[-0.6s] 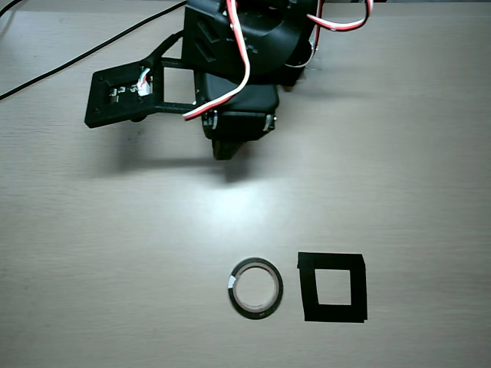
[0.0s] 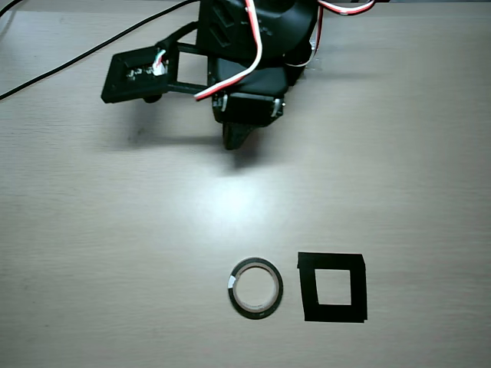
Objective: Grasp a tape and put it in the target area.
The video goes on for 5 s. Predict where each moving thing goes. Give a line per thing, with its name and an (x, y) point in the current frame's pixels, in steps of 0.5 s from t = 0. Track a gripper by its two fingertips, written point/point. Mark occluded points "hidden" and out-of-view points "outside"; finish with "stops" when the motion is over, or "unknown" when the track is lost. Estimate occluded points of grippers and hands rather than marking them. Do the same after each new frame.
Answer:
black robot gripper: (229, 149)/(235, 148) (231, 149)/(237, 148) (232, 149)/(239, 148) (247, 187)/(250, 182) (265, 248)/(255, 231) (263, 280)/(249, 252) (257, 276)/(246, 256) (272, 275)/(266, 263) (314, 278)/(308, 267) (334, 278)/(327, 268) (332, 280)/(322, 265)

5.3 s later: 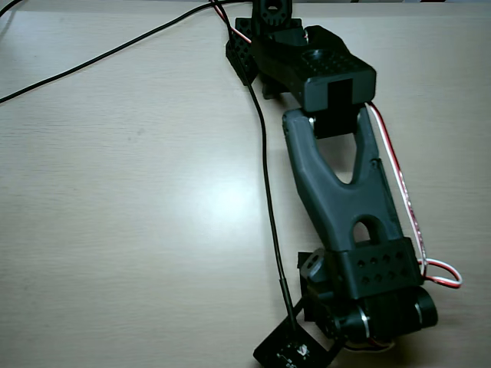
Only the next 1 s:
black robot gripper: (332, 284)/(318, 262) (346, 292)/(332, 271) (270, 263)/(266, 251)

